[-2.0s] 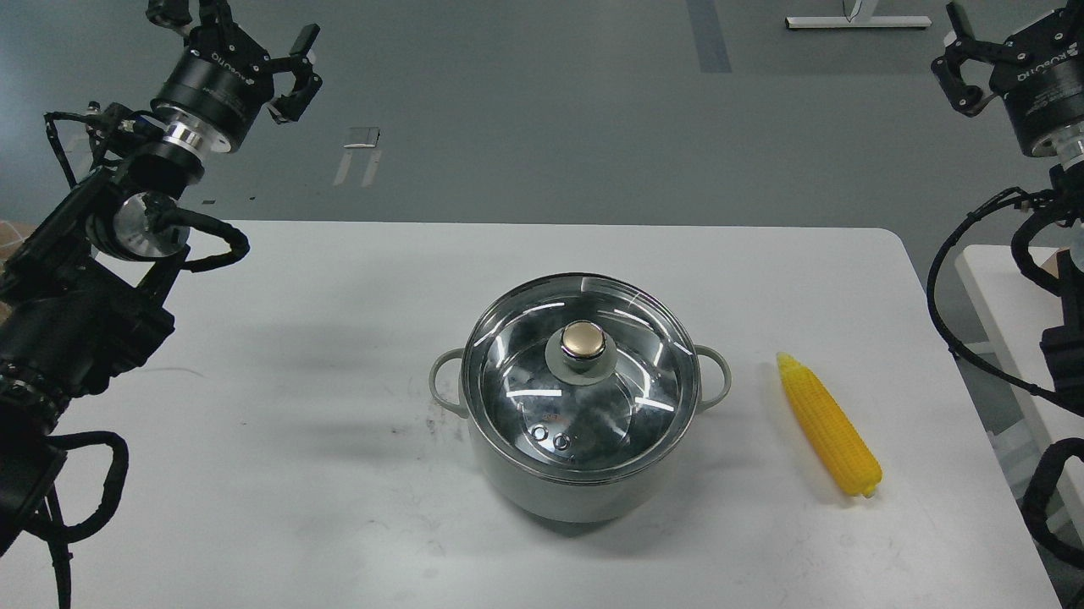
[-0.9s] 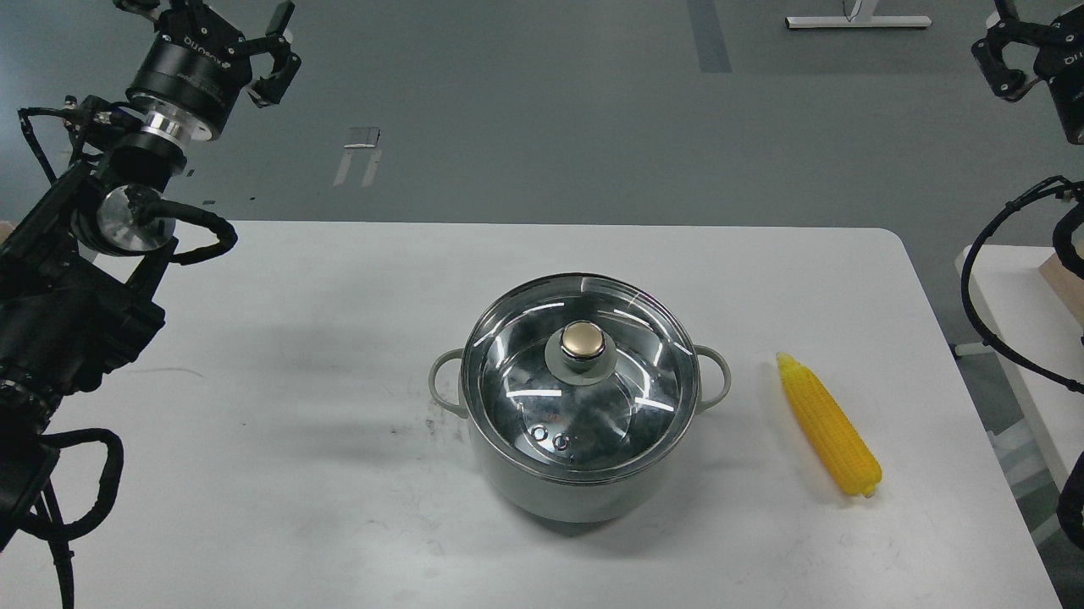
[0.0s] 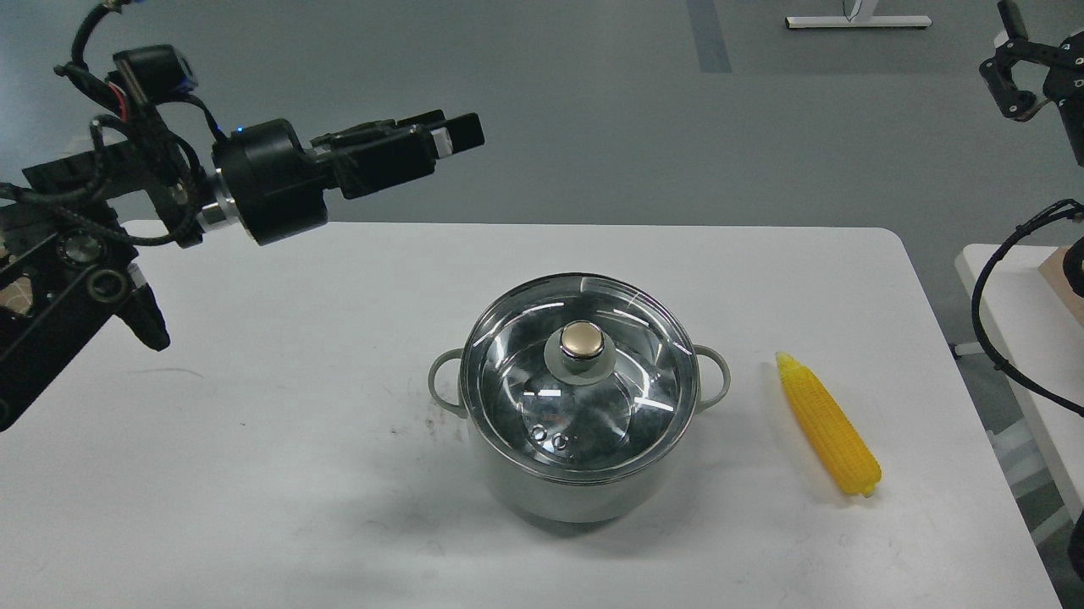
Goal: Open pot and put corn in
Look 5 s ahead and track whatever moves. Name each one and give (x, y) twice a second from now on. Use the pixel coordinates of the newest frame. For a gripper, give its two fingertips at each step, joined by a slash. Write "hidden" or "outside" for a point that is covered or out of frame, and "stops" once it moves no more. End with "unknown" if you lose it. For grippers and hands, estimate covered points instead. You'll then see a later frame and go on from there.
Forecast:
glass lid with gold knob: (579, 377) (579, 377) (579, 377) (579, 377) (579, 373) (568, 324) (367, 253) (213, 338) (215, 375) (207, 390) (210, 397)
robot's left gripper: (466, 105)/(439, 112) (567, 348)/(540, 288) (604, 359)/(579, 308) (595, 361)/(574, 320) (594, 351)/(583, 328) (585, 312)/(573, 286) (361, 231)/(344, 213) (224, 308)/(202, 298) (222, 344)/(198, 337) (214, 360)/(184, 353) (219, 364)/(168, 352)
robot's right gripper: outside/(1012, 1) outside/(1016, 3) outside/(1008, 8) outside/(1007, 7) outside/(1005, 8) outside/(1001, 8) outside/(1000, 9) outside/(1000, 11) outside/(996, 19) stops

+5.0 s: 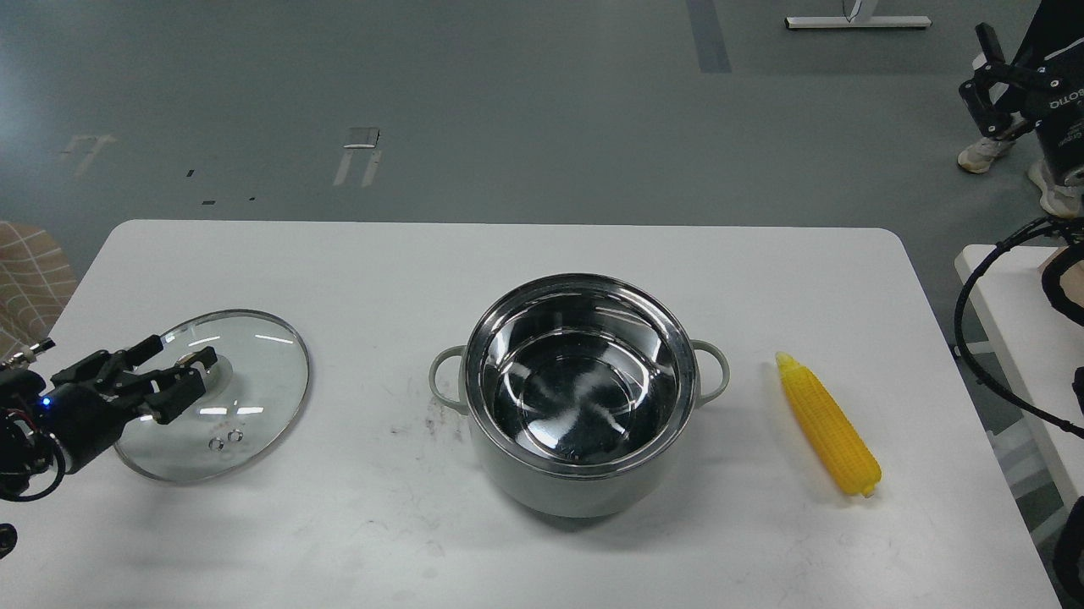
yellow corn cob: (830, 426) (830, 426) (830, 426) (830, 426) (830, 426) (830, 426) (838, 395) (870, 236) (643, 195) (590, 321) (570, 368)
robot's left gripper: (217, 360)/(165, 348) (171, 93)/(144, 125) outside outside outside outside outside outside outside outside outside
robot's right gripper: outside/(991, 24) outside outside/(1046, 63) (869, 254)/(936, 247) (804, 384)/(868, 374) (803, 421)/(850, 412) (816, 422)/(816, 422) (864, 250)/(864, 250) (592, 217)/(592, 217) (563, 346)/(563, 346) (551, 380)/(572, 363)

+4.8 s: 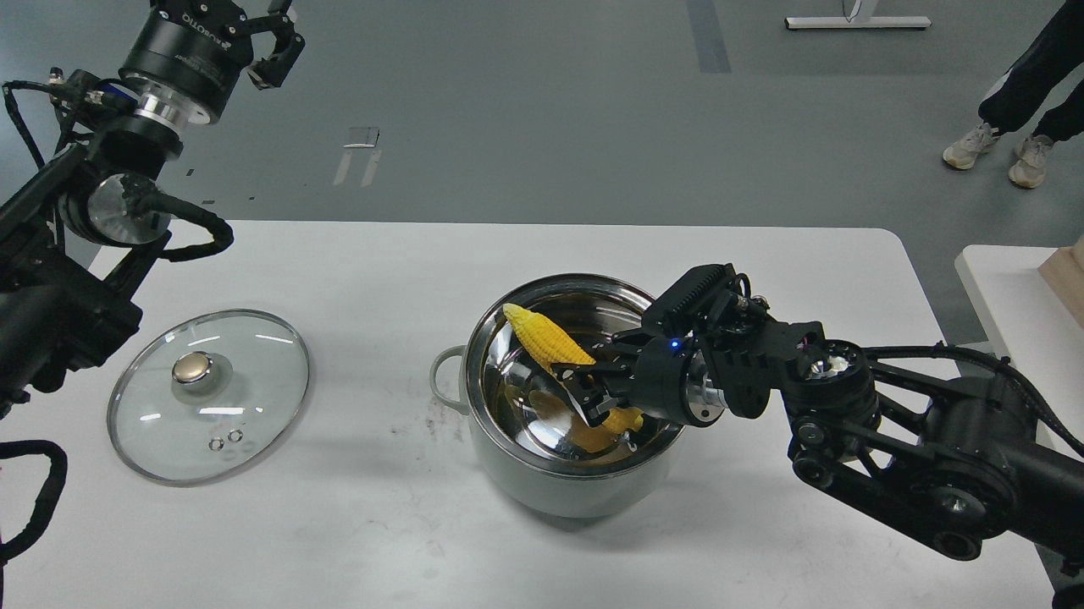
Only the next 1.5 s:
yellow corn cob: (572, 367) (566, 370) (576, 404) (574, 403)
robot's right gripper: (562, 373)/(570, 366) (544, 387)/(576, 359) (533, 363)/(586, 321) outside

